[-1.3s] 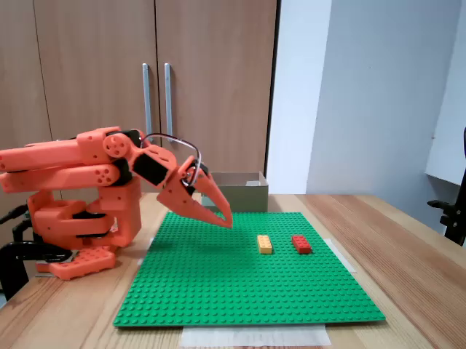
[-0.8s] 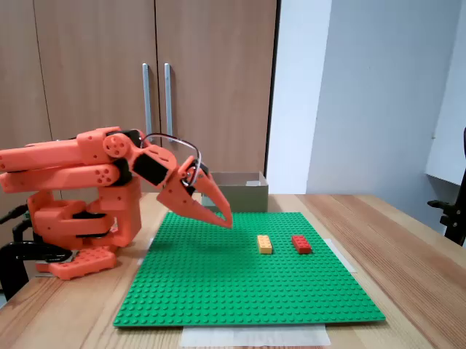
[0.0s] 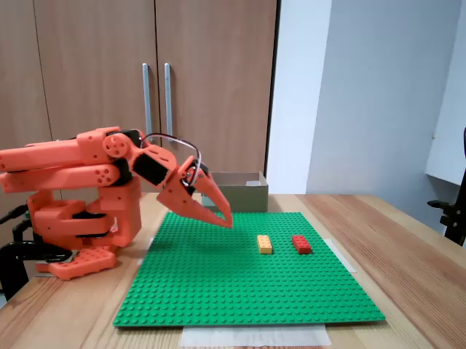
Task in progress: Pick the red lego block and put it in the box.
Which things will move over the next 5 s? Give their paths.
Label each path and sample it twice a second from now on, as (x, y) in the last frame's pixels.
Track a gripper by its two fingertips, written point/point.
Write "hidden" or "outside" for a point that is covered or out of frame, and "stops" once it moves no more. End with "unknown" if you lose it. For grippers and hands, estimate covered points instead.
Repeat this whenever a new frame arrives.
gripper: (227, 237)/(227, 237) (227, 237)/(227, 237) (227, 237)/(227, 237) (227, 237)/(227, 237) (227, 237)/(227, 237) (227, 237)/(227, 237) (227, 237)/(227, 237) (224, 236)/(224, 236) (231, 213)/(231, 213) (258, 195)/(258, 195) (276, 210)/(287, 206)

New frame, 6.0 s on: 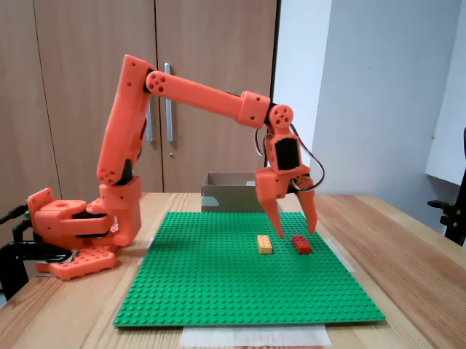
red lego block: (301, 244) (301, 244) (301, 244) (299, 244) (306, 228) (297, 171) (263, 143) (253, 140) (247, 146) (241, 154) (236, 164)
gripper: (285, 240)/(308, 236) (293, 242)/(315, 238) (292, 248)/(312, 246) (292, 248)/(300, 247) (299, 239)/(308, 238) (298, 172)/(305, 168) (258, 144)/(264, 140) (251, 144)/(256, 140) (241, 140)/(245, 136) (236, 154)/(240, 150) (232, 165)/(236, 162)

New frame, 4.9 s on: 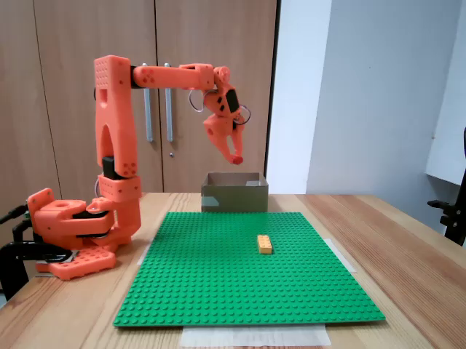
red lego block: (237, 160) (235, 180) hidden hidden hidden hidden hidden hidden hidden hidden hidden
gripper: (233, 162)/(237, 159) (230, 185)/(234, 183) (232, 196)/(236, 194) (231, 199)/(238, 195) (240, 158)/(240, 158) (261, 130)/(261, 130) (256, 167)/(256, 167) (240, 218)/(240, 218) (229, 236)/(229, 236) (226, 240)/(226, 240) (226, 240)/(226, 240)

